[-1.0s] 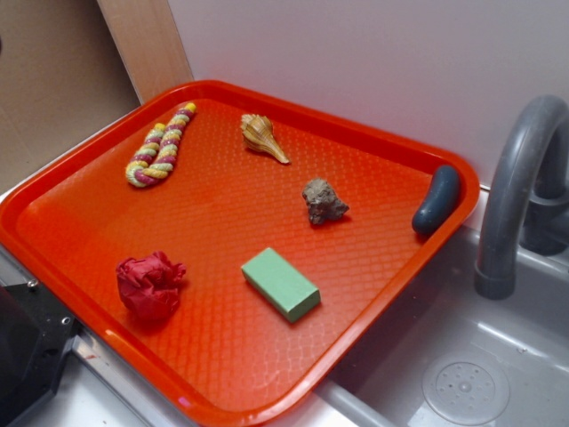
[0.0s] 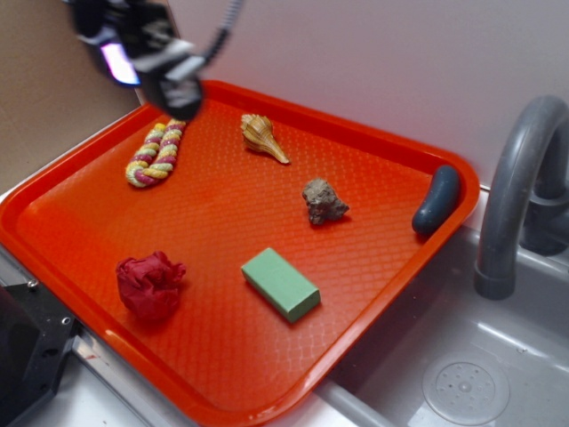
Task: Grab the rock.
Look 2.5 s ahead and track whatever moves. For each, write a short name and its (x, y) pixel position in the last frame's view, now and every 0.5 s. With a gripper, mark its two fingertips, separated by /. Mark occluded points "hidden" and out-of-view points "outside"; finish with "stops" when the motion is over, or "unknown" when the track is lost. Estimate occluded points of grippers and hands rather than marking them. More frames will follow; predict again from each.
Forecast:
gray-brown rock: (324, 202) (324, 202) (324, 202) (324, 199) (256, 117) (188, 37)
robot's right gripper: (132, 77)/(173, 96) (242, 133)/(314, 137) (273, 177)/(341, 180) (311, 200)/(363, 204) (244, 152)/(293, 165) (157, 15)/(206, 28)

